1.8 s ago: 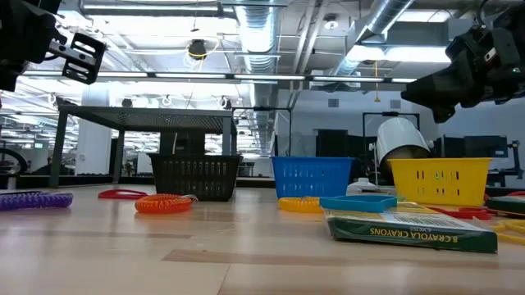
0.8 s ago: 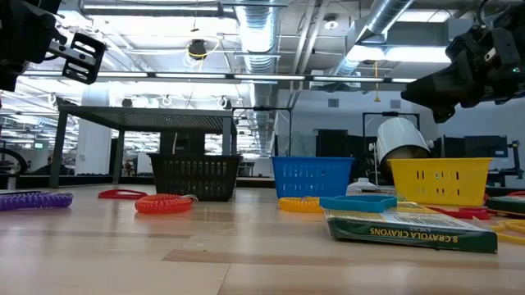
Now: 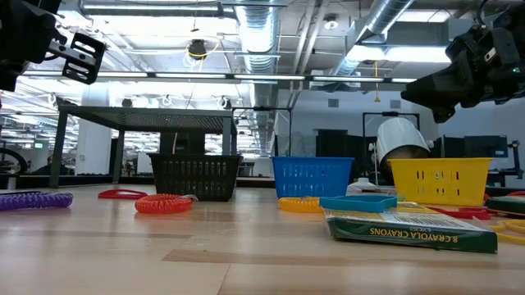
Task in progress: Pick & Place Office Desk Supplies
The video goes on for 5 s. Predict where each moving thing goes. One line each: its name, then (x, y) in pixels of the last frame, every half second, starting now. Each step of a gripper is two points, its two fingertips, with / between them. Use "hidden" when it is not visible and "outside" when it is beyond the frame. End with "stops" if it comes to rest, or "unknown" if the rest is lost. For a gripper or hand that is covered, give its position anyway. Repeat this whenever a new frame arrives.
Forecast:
robot's left gripper: outside outside outside outside outside (115, 16)/(112, 13) (143, 42)/(142, 40) (158, 81)/(157, 80) (159, 73)/(158, 72) stops
robot's right gripper: (405, 91)/(401, 98) (405, 91)/(401, 98) (405, 91)/(401, 98) (405, 91)/(401, 98) (405, 90)/(400, 97) (406, 90)/(402, 98) (424, 37)/(416, 48) (412, 33)/(401, 45) (394, 82)/(386, 87) (380, 88)/(375, 91) (404, 109)/(394, 116)

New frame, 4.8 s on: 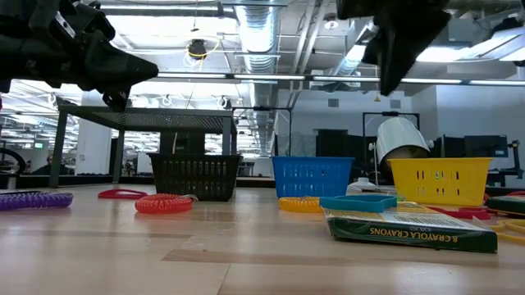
green coil keychain: (386, 199) (386, 199) (386, 199) (386, 199) (387, 198) (393, 193) (399, 188) (379, 97) (413, 119) (433, 159) (431, 174)
robot's right gripper: (393, 91)/(388, 96) (420, 165)/(399, 163) (402, 185)/(388, 181) (385, 183)/(370, 179) (396, 213)/(379, 204) (390, 209)/(388, 208) (393, 184)/(392, 183) (363, 67)/(363, 68) (409, 104)/(409, 104) (421, 150)/(422, 150) (419, 150)/(423, 153)

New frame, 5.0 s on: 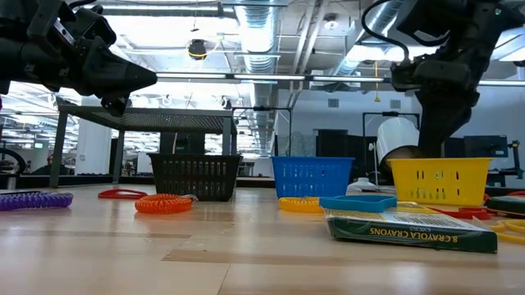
green coil keychain: (431, 174) (428, 193) stops
red lanyard with badge holder: (519, 195) (519, 195) (519, 195) (519, 195) (519, 195) (519, 195) (519, 195) (520, 194) (521, 194) (521, 183) (493, 123)
robot's left gripper: (157, 80)/(156, 78) (157, 81)/(156, 79) (157, 82)/(156, 79) (163, 71)/(157, 56) (178, 71)/(171, 57) (179, 74)/(172, 59) (179, 74)/(172, 59) (179, 74)/(172, 59) (180, 71)/(173, 56) (183, 54)/(176, 39) (219, 53)/(215, 42)
robot's right gripper: (419, 150)/(423, 153) (412, 126)/(416, 133) (439, 68)/(437, 82) (483, 76)/(478, 84) outside outside outside outside outside outside (509, 100)/(509, 100)

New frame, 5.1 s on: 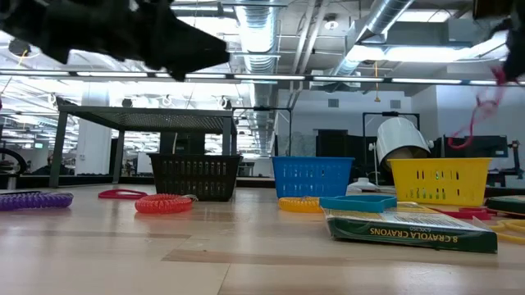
red lanyard with badge holder: (486, 108) (410, 54) (332, 34) (306, 36) (306, 36) (301, 39) (299, 66) (298, 99) (297, 132) (299, 156) (305, 182)
robot's left gripper: (232, 56)/(229, 47) (290, 38)/(293, 28) (308, 36)/(316, 24) (311, 31)/(316, 17) (313, 27)/(313, 27) (310, 35)/(310, 35) (288, 31)/(288, 31) (293, 84)/(293, 84) (309, 120)/(309, 120) (306, 145)/(307, 145) (303, 138)/(310, 133)
robot's right gripper: (499, 78)/(499, 78) (414, 18)/(414, 18) (346, 14)/(346, 14) (313, 19)/(313, 19) (317, 17)/(317, 17) (316, 7)/(316, 26) outside/(321, 14) outside/(337, 8) (345, 0)/(344, 15) (349, 8)/(347, 22) (359, 16)/(357, 30)

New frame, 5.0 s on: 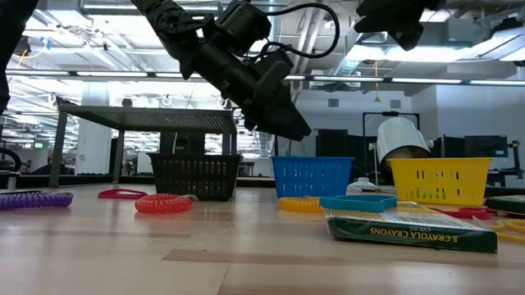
red lanyard with badge holder: (459, 214) (459, 214) (459, 214) (459, 214) (459, 214) (459, 214) (459, 214) (462, 214) (465, 211) (424, 132) (369, 98)
robot's left gripper: (303, 138)/(310, 133) (299, 108)/(307, 97) (240, 20)/outside (220, 20)/outside stops
robot's right gripper: (359, 16)/(357, 30) (378, 15)/(374, 31) (394, 52)/(389, 65) (411, 109)/(405, 115) (452, 182)/(442, 181) (470, 202)/(455, 199) (467, 216)/(453, 212) (465, 226)/(460, 224) (461, 205)/(461, 205) (407, 80)/(407, 80) (340, 63)/(340, 63)

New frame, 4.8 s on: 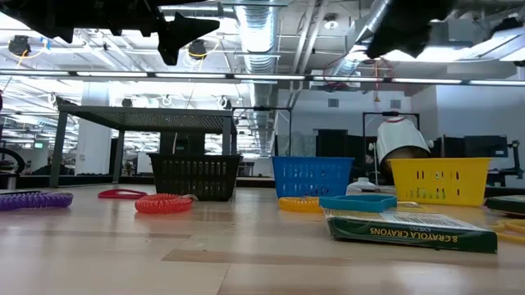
red lanyard with badge holder: (386, 92) (344, 108) (302, 125) (305, 161) (310, 168) (313, 170) (314, 173) (315, 178) stops
robot's left gripper: (220, 23)/outside (220, 23)/outside (220, 24)/outside (220, 28)/(215, 1) (220, 29)/(215, 3) (220, 26)/(215, 1) (220, 26)/(215, 1) (220, 26)/(215, 1) (220, 30)/(215, 5) (219, 29)/(214, 2) (260, 54)/(250, 33)
robot's right gripper: (366, 57)/(366, 57) (322, 74)/(322, 74) (296, 98)/(296, 98) (303, 146)/(303, 146) (310, 149)/(310, 149) (310, 149)/(311, 149) (309, 149)/(314, 151) (316, 147)/(322, 150) (319, 95)/(321, 102) (373, 21)/(374, 33) outside/(409, 8)

